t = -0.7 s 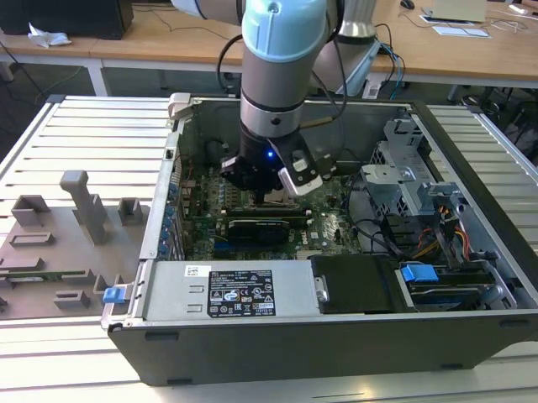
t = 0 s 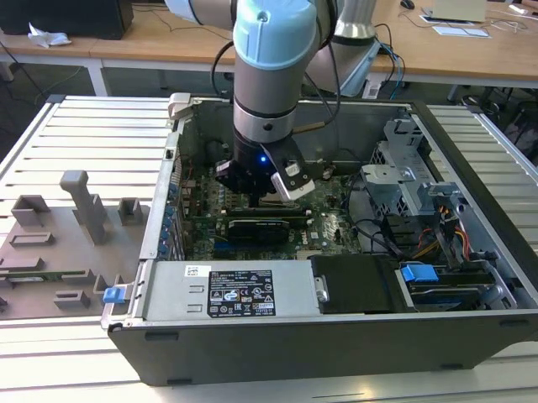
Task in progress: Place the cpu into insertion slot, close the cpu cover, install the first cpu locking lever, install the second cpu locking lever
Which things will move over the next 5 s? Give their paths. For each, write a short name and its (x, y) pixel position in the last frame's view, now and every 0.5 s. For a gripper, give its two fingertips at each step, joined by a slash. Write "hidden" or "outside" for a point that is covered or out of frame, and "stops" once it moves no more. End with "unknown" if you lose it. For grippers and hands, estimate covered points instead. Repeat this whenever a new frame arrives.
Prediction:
gripper: (254, 204)/(254, 204) (252, 207)/(251, 207) (249, 207)/(248, 207) (247, 206)/(247, 206) (246, 206)/(246, 206) (246, 208)/(246, 208) (249, 201)/(249, 201) (265, 198)/(265, 198) (271, 192)/(271, 192) (272, 192)/(272, 192) (274, 182)/(273, 182)

